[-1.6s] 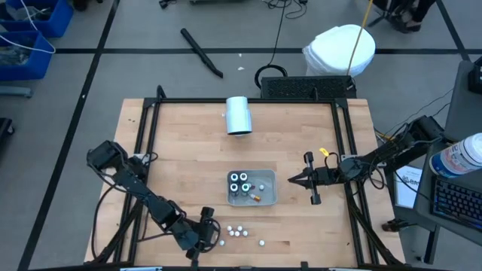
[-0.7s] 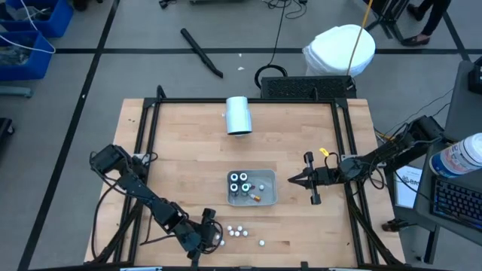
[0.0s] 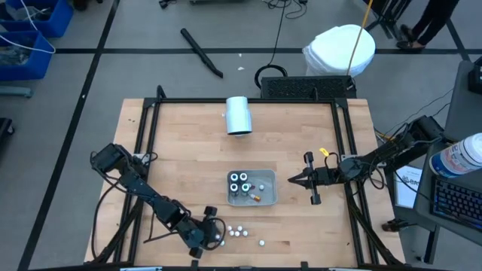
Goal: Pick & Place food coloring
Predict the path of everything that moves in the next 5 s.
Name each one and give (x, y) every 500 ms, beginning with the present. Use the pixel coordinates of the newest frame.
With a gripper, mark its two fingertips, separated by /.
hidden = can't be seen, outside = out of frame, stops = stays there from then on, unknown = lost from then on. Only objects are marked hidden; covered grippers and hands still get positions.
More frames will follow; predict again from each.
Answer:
small white-capped food coloring bottle: (218, 236) (223, 228) (227, 220) hidden hidden hidden hidden hidden hidden hidden hidden
robot's left gripper: (221, 234)/(219, 241) (220, 235)/(218, 239) (237, 216)/(236, 221) (268, 190)/(268, 194) (273, 180)/(272, 184) stops

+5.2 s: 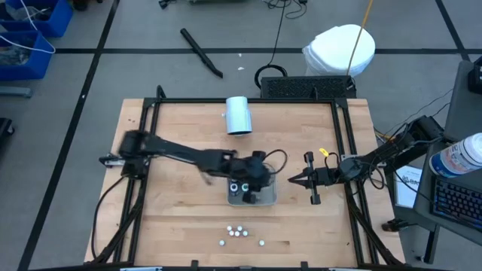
small white-capped food coloring bottle: (261, 242) (261, 242) (261, 242) (261, 242) (261, 242) (261, 242) hidden hidden hidden (263, 235) (262, 208)
robot's left gripper: (270, 178)/(268, 185) (221, 181)/(220, 181) (204, 172)/(204, 172) stops
robot's right gripper: (288, 180)/(288, 180) (288, 180)/(288, 180) (288, 180)/(288, 180) (287, 181)/(287, 181) (270, 211)/(270, 211) (259, 251)/(255, 241) (259, 256)/(254, 245) (262, 251)/(258, 242) (261, 248)/(259, 243) (261, 243)/(260, 240) (261, 194)/(261, 191)

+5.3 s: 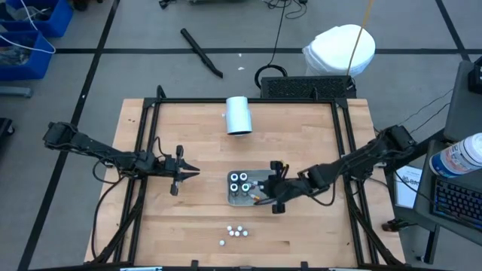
robot's right gripper: (260, 188)/(260, 185) (261, 198)/(261, 195) (260, 197)/(260, 195) (260, 195)/(259, 193) (258, 195)/(257, 193) (257, 198)/(256, 195) (257, 198)/(256, 194) (259, 200)/(258, 193) (263, 191)/(263, 185) (278, 187)/(278, 187) (289, 177)/(289, 177)

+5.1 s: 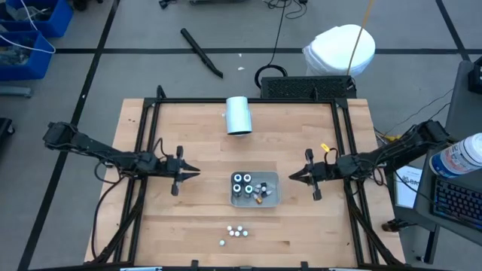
robot's left gripper: (201, 171)/(201, 174) (201, 198)/(201, 199) (218, 239)/(217, 245) (228, 237)/(223, 251) (227, 238)/(221, 253) (227, 239)/(222, 251) (227, 239)/(222, 249) (227, 240)/(222, 250) (228, 242)/(224, 252) (227, 241)/(223, 250) (226, 243)/(224, 246)

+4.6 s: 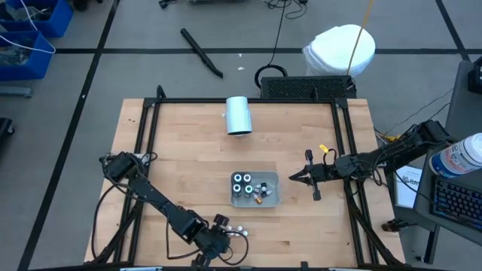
robot's left gripper: (226, 241)/(223, 249) (226, 243)/(224, 246) (220, 230)/(218, 234) (230, 190)/(229, 194) (263, 190)/(262, 194) (275, 183)/(274, 187) (274, 181)/(273, 184) (273, 178)/(272, 181) (275, 173)/(272, 184) (236, 173)/(234, 180) (209, 189)/(208, 189)

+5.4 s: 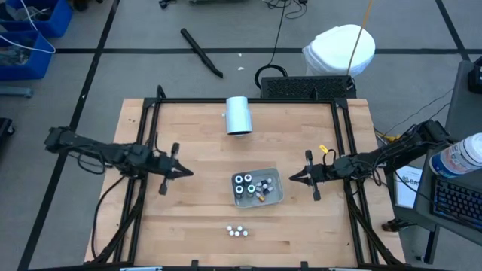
robot's right gripper: (289, 178)/(289, 178) (289, 185)/(289, 185) (249, 212)/(249, 212) (240, 233)/(239, 228) (244, 238)/(243, 228) (243, 239)/(242, 230) (245, 237)/(244, 228) (245, 237)/(244, 229) (245, 236)/(244, 230) (243, 235)/(242, 231) (239, 238)/(238, 235)

